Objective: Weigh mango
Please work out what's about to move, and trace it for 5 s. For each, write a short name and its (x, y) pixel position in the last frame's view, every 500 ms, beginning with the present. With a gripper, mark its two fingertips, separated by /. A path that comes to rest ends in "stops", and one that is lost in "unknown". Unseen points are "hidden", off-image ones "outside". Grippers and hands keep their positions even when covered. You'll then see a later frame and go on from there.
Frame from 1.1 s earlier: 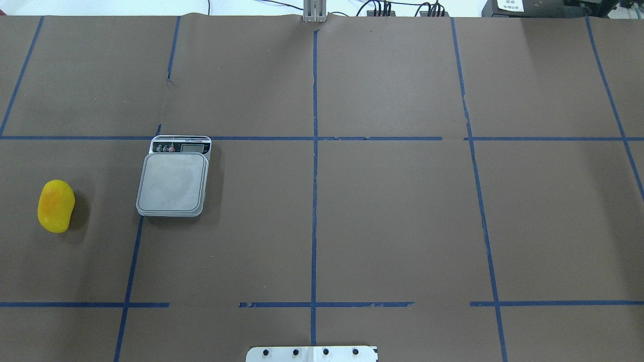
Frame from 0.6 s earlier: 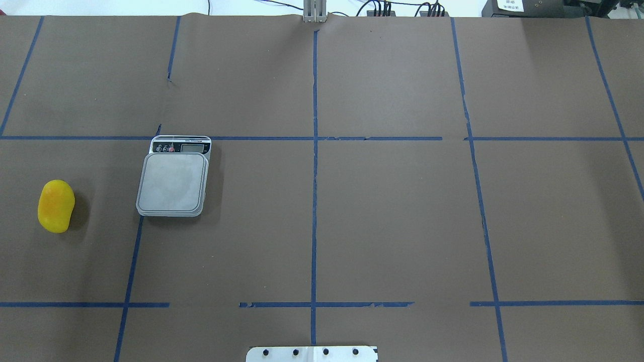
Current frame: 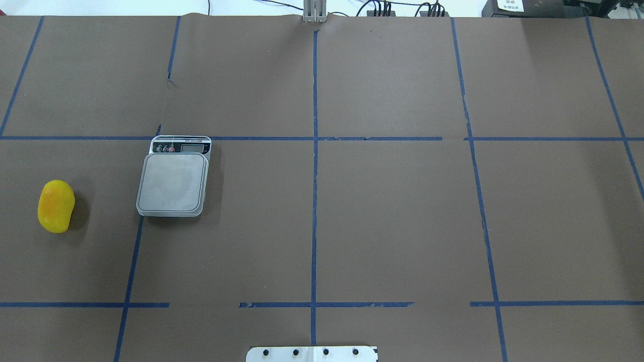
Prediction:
yellow mango: (56, 206) (58, 207) (59, 208) (60, 209) (56, 210) (84, 178) (114, 157) (135, 165) (155, 173) stops
robot's left gripper: outside outside/(19, 166) (32, 196)/(70, 190) (47, 199)/(81, 195) (47, 199)/(73, 197) (60, 170)/(89, 168) (120, 142)/(148, 140) (144, 153)/(169, 150) (148, 163)/(174, 160) (140, 159)/(177, 155) (110, 129)/(150, 126)

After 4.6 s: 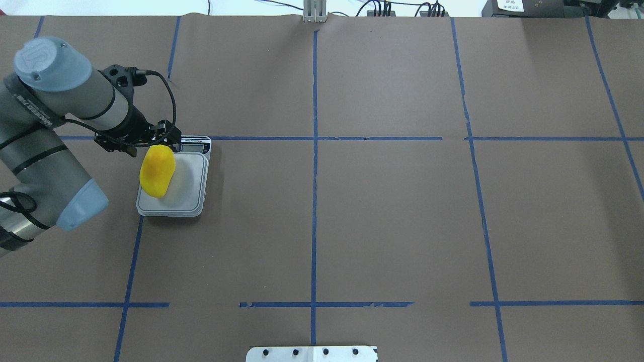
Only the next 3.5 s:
robot's left gripper: (136, 153)/(175, 149) (89, 116)/(131, 115) outside/(7, 93) outside outside outside stops

